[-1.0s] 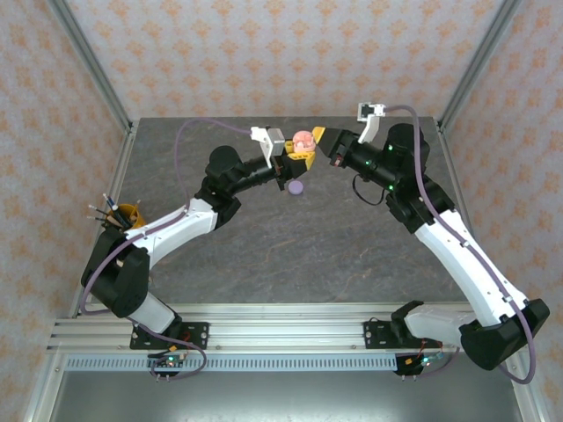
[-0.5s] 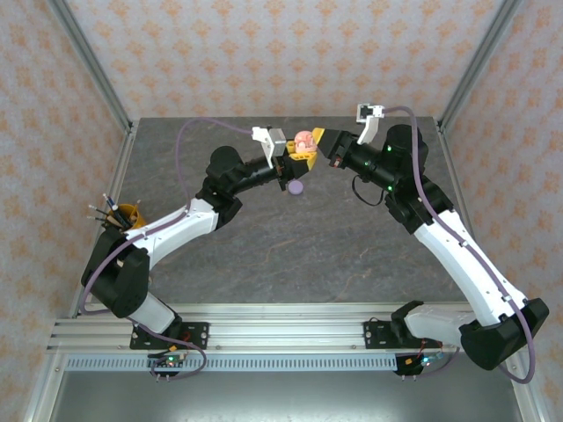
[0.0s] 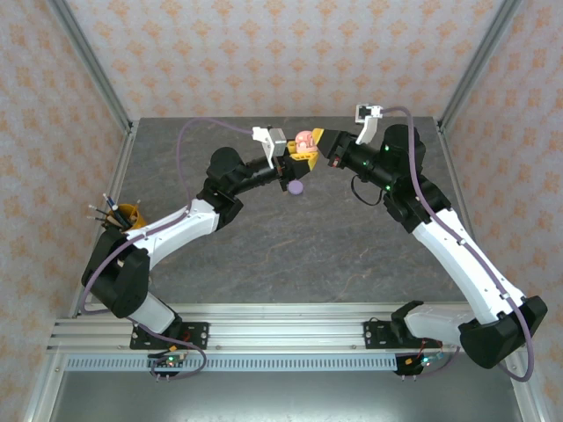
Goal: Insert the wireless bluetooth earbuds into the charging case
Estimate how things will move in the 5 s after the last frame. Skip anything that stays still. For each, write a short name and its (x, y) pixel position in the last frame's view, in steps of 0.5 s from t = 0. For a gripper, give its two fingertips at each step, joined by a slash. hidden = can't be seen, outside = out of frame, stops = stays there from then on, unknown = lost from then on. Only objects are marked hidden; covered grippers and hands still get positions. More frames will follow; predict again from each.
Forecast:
pink charging case: (305, 142) (305, 141) (305, 140) (306, 145) (310, 157) (318, 171) (325, 175) hidden hidden (309, 210) (309, 210)
pink earbud: (311, 143) (310, 142) (310, 141) (311, 146) (315, 158) hidden hidden hidden hidden hidden hidden
robot's left gripper: (315, 147)/(317, 153) (314, 147)/(317, 153) (313, 146)/(317, 152) (313, 145)/(316, 151) (316, 162)/(319, 168) (321, 173)/(324, 178) (328, 182)/(332, 183) (313, 215)/(318, 214) (301, 219)/(319, 213) (236, 178)/(267, 176) (174, 203)/(207, 205)
robot's right gripper: (316, 133)/(318, 133) (316, 136)/(318, 136) (310, 143)/(320, 141) (329, 119)/(343, 122) (312, 130)/(317, 132) (316, 158)/(320, 159) (355, 182)/(360, 186) (356, 190)/(362, 195) (358, 187)/(366, 193) (376, 178)/(405, 197) (397, 204)/(428, 216)

